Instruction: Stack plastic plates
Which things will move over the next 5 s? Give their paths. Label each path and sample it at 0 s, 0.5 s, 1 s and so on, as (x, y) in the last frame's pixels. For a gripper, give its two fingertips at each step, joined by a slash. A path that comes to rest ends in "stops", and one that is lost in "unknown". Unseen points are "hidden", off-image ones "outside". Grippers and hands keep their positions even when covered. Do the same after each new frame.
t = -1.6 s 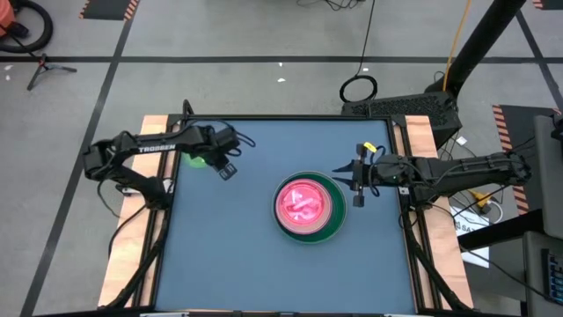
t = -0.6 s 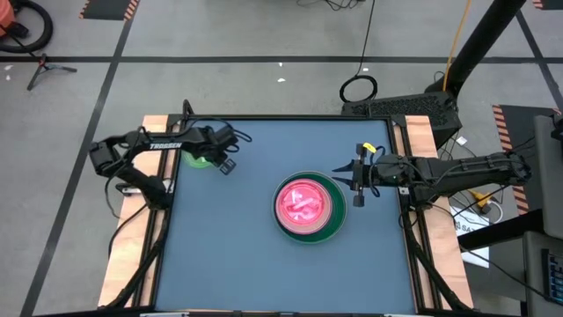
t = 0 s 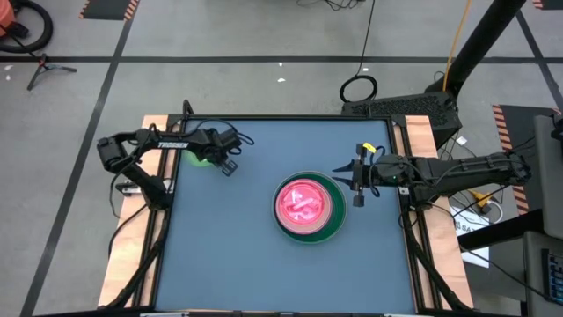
translucent green plastic plate: (202, 150) (246, 170) (290, 190) (294, 195) (298, 201) stops
robot's left gripper: (219, 157)/(220, 158) (237, 167)/(237, 167) (283, 208)/(283, 208) (292, 220)/(292, 220) (292, 217)/(292, 221) (291, 211)/(290, 220) (282, 205)/(280, 213) (268, 197)/(267, 206) (244, 184)/(244, 193) (224, 175)/(224, 184) (212, 170)/(213, 178)
robot's right gripper: (332, 177)/(333, 171) (331, 176)/(332, 170) (331, 176)/(332, 170) (331, 175)/(332, 170) (331, 175)/(332, 169) (331, 175)/(332, 169) (331, 178)/(331, 173) (333, 180)/(333, 174) (338, 178)/(338, 172) (341, 180)/(341, 174) (345, 173)/(345, 167)

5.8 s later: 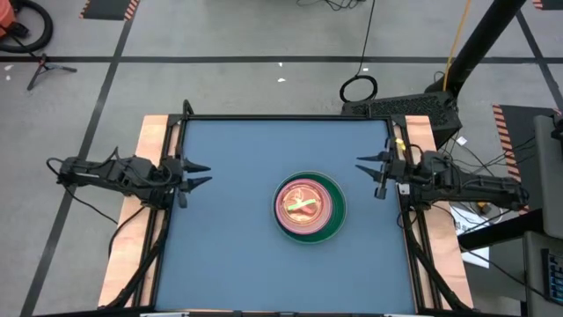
robot's left gripper: (211, 169)/(212, 177) (218, 175)/(219, 183) (223, 179)/(224, 186) stops
robot's right gripper: (355, 165)/(356, 159) (361, 163)/(362, 157) (367, 164)/(368, 158) (360, 168)/(362, 163) (353, 174)/(354, 169) stops

